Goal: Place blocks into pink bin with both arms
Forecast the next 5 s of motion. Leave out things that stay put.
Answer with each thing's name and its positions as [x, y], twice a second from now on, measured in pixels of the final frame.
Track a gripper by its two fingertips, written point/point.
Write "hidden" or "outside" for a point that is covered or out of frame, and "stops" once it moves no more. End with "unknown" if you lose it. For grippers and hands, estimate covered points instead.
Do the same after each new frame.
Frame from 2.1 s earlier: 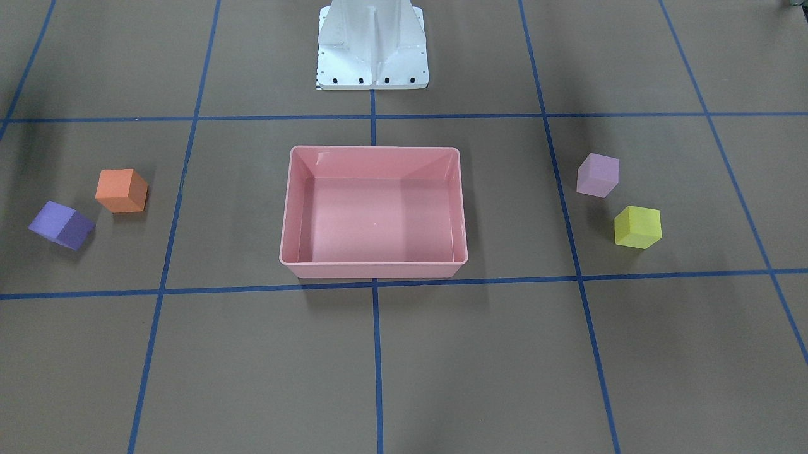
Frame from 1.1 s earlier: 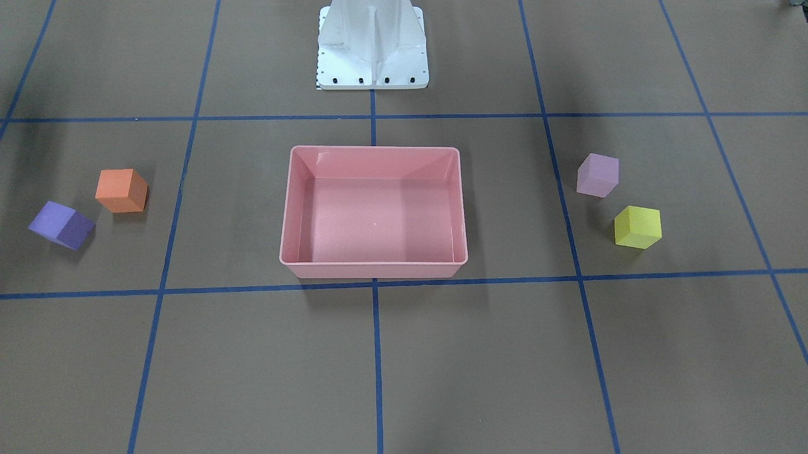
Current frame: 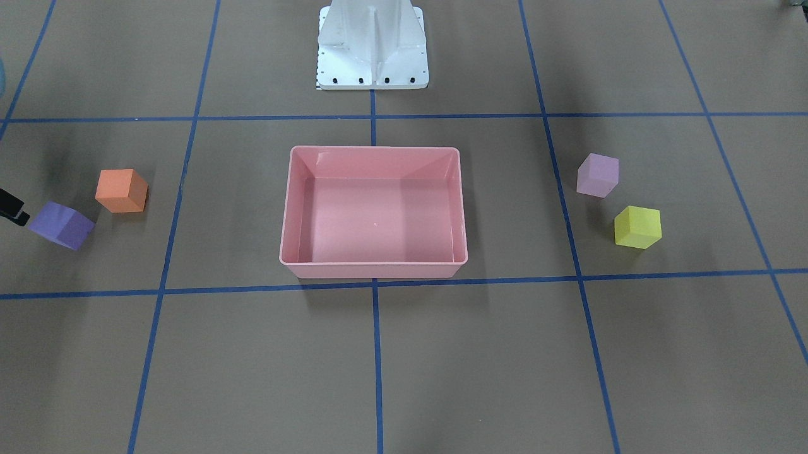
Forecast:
purple block: [62, 224] [62, 224] [62, 224] [65, 226] [77, 230] [93, 234] [190, 215] [287, 197] [334, 197] [344, 211] [347, 216]
robot's left gripper: outside outside outside outside outside outside/[770, 157] [739, 176]/[701, 175] [692, 177]/[655, 178] [641, 178]/[603, 180] [618, 177]/[577, 173] [627, 173]/[584, 164]
robot's right gripper: [25, 221]/outside [57, 230]/[17, 217] [72, 228]/[31, 217] [75, 229]/[35, 218] [80, 232]/[54, 225] [103, 239]/[75, 230] [247, 214]/[217, 203] [333, 189]/[305, 181] [347, 191]/[320, 183] [353, 191]/[311, 181] [341, 198]/[298, 189]

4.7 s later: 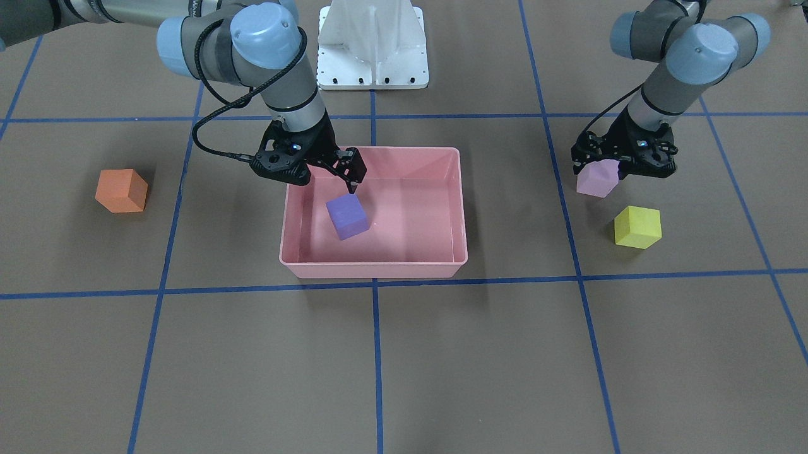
light pink block: [597, 175] [597, 175] [597, 175] [597, 175] [552, 170] [488, 163] [434, 163] [416, 188] [402, 211] [397, 221] [394, 225]
robot's left gripper: [620, 176]/[578, 169] [629, 173]/[586, 165] [626, 181]/[583, 174] [618, 185]/[578, 178] [588, 175]/[563, 169] [511, 156]/[484, 153] [445, 166]/[416, 166] [421, 200]/[393, 201] [416, 207]/[388, 209] [423, 204]/[377, 208] [423, 206]/[376, 209]
robot's right gripper: [351, 191]/[308, 182] [333, 203]/[289, 195] [325, 208]/[280, 200] [316, 216]/[270, 207] [252, 236]/[203, 228] [146, 247]/[92, 242] [106, 234]/[53, 230] [110, 217]/[58, 214] [129, 203]/[80, 201] [135, 194]/[88, 194] [142, 191]/[95, 192]

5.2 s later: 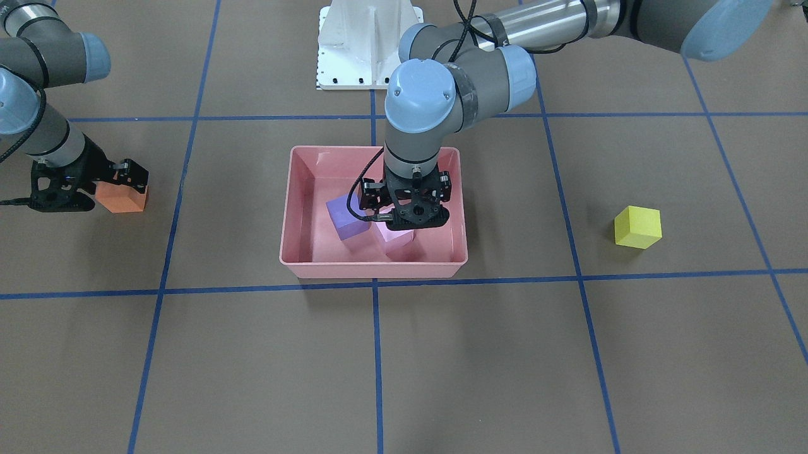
orange block: [121, 190] [121, 190] [184, 184] [253, 176] [302, 173] [341, 171] [372, 171] [372, 176] stops
yellow block: [638, 227] [638, 227] [638, 227] [638, 227] [638, 227] [638, 227] [638, 227] [638, 227] [638, 227] [619, 220] [595, 212]
robot's left gripper: [425, 208]/[378, 212] [464, 217]/[413, 217] [617, 209]/[566, 202] [728, 209]/[675, 198] [729, 214]/[676, 206] [726, 217]/[673, 209] [708, 221]/[656, 214] [686, 223]/[637, 216] [671, 230]/[624, 223] [664, 233]/[619, 226] [638, 235]/[608, 230]
robot's right gripper: [143, 190]/[98, 191] [138, 191]/[107, 191] [153, 187]/[124, 188] [244, 183]/[212, 180] [353, 167]/[323, 163] [385, 176]/[357, 172] [388, 171]/[358, 167] [377, 169]/[334, 163] [318, 182]/[274, 174] [302, 189]/[258, 180] [245, 211]/[199, 202]

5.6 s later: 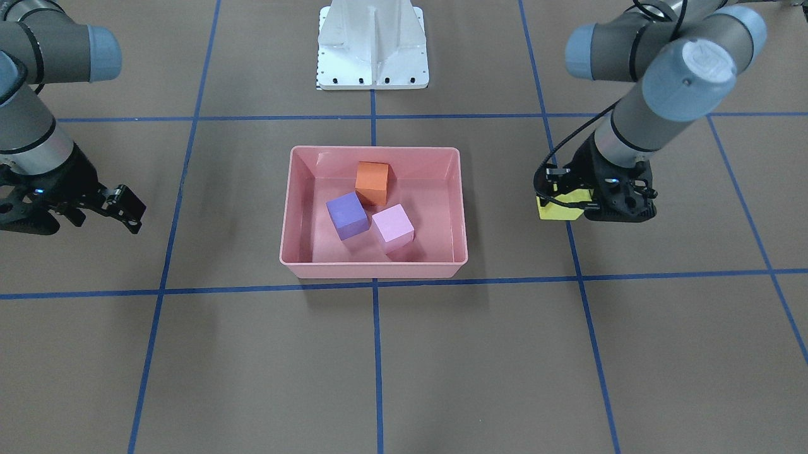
yellow block: [563, 201] [499, 196] [436, 191] [421, 197] [419, 205] stops
robot's left gripper: [559, 195]/[525, 193] [470, 160]/[437, 162] [442, 183]/[412, 185] [439, 198]/[408, 200] [439, 183]/[393, 184] [514, 157]/[462, 154] [715, 173]/[660, 164] outside outside outside outside
robot's right gripper: [125, 229]/[73, 223] [86, 229]/[32, 225] [76, 226]/[22, 222] [74, 225]/[20, 221] [71, 225]/[18, 220] [32, 220]/outside outside outside outside outside outside

